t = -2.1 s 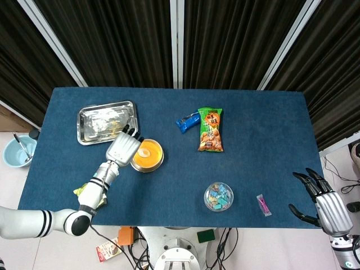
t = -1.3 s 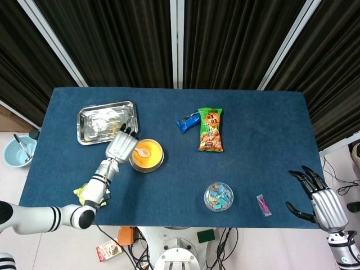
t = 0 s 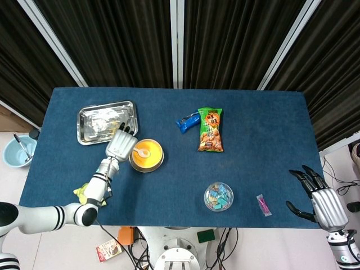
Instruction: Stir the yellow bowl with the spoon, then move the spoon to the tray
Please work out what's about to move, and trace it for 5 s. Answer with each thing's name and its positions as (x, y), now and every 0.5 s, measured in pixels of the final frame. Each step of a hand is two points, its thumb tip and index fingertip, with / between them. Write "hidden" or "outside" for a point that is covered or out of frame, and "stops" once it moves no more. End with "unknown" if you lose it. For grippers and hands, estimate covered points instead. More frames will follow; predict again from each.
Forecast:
white plastic spoon: (138, 151) (137, 151) (138, 150) (138, 146) (136, 147) (134, 145) (132, 145) (135, 148) (134, 149) (128, 147) (131, 147)
left robot hand: (129, 143)/(123, 123) (128, 143)/(123, 122) (128, 143)/(124, 121) (128, 140)/(125, 118) (129, 136)/(132, 119) (132, 132)/(140, 123) (130, 132)/(140, 124) (132, 139)/(142, 126) (133, 136)/(139, 125) (126, 134)/(131, 122) (130, 134)/(137, 124)

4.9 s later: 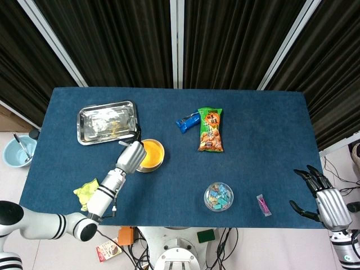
white plastic spoon: (130, 147) (131, 151) (131, 153) (133, 152) (135, 149) (135, 146) (135, 147) (137, 149) (134, 148) (119, 128) (96, 127)
left robot hand: (130, 133)/(137, 124) (129, 138)/(136, 127) (127, 141)/(131, 126) (125, 141)/(125, 124) (126, 141)/(122, 121) (127, 139)/(121, 119) (128, 138)/(128, 120) (132, 137)/(138, 122) (129, 136)/(134, 119) (108, 128)/(108, 116) (88, 129)/(84, 116)

